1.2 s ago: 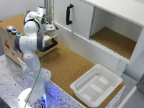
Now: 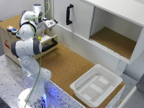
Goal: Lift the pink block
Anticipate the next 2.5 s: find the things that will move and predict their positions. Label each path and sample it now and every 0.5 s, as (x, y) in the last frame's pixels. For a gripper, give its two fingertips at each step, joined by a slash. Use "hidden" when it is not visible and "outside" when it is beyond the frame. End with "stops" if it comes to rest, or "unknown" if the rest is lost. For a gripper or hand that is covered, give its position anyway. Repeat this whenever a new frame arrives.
gripper: (43, 33)/(38, 36) (41, 36)/(35, 39) (40, 38)/(34, 42) (41, 40)/(35, 44) (42, 41)/(36, 45) (42, 42)/(38, 45)

